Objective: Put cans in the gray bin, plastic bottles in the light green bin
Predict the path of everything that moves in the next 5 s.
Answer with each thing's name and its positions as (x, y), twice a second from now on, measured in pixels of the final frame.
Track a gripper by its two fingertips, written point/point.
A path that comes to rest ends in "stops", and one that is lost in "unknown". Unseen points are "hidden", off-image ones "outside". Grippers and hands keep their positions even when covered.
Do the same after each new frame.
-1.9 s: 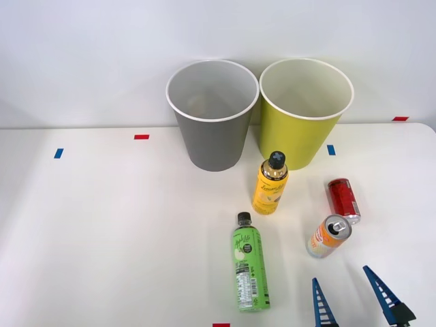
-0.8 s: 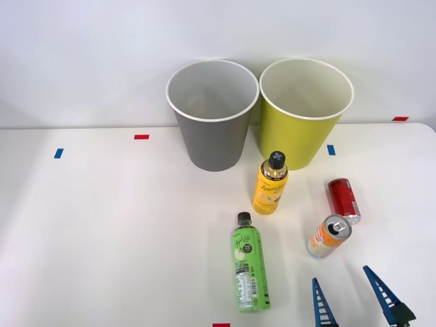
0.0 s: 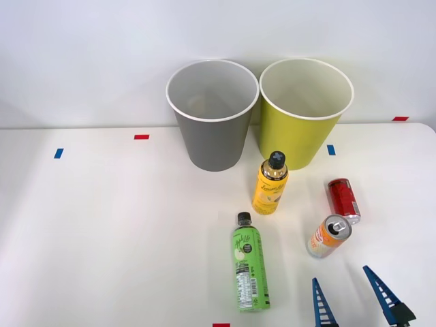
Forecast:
robot's right gripper: (317, 281)/(364, 270) (317, 281)/(364, 270) (317, 281)/(364, 270) (317, 281)/(364, 270) (317, 281)/(364, 270) (317, 281)/(364, 270) (324, 274)/(372, 266) (329, 271)/(382, 266) (322, 257)/(373, 250) (305, 233)/(352, 226) (302, 226)/(348, 219)

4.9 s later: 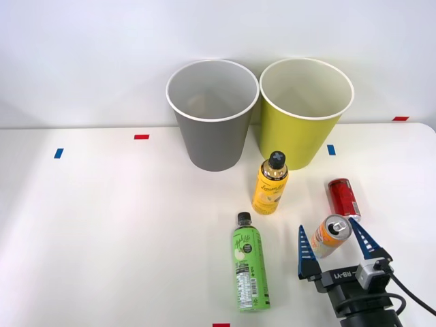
orange and white can: (329, 236) (330, 236) (332, 236) (339, 229) (345, 198) (329, 153) (298, 106) (268, 58) (238, 54) (211, 52) hidden
robot's right gripper: (303, 228)/(349, 221) (310, 220)/(339, 215) (328, 219)/(329, 219) (336, 217)/(338, 217) (344, 186)/(346, 185) (344, 132)/(346, 132) (319, 66)/(321, 66) (266, 33)/(268, 33) (222, 12)/(223, 12) (193, 19)/(219, 15) (190, 24)/(234, 14)

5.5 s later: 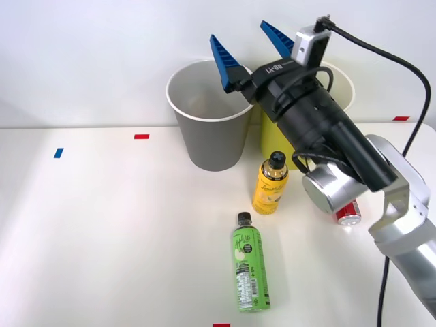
robot's right gripper: (215, 38)/(262, 25) (276, 92)/(319, 78) (320, 152)/(360, 142) (352, 191)/(391, 192) (365, 212)/(406, 219) (364, 212)/(410, 220) (347, 223)/(392, 228) (342, 238)/(391, 241) (334, 260)/(384, 259) (339, 279)/(392, 279) (337, 287)/(391, 286)

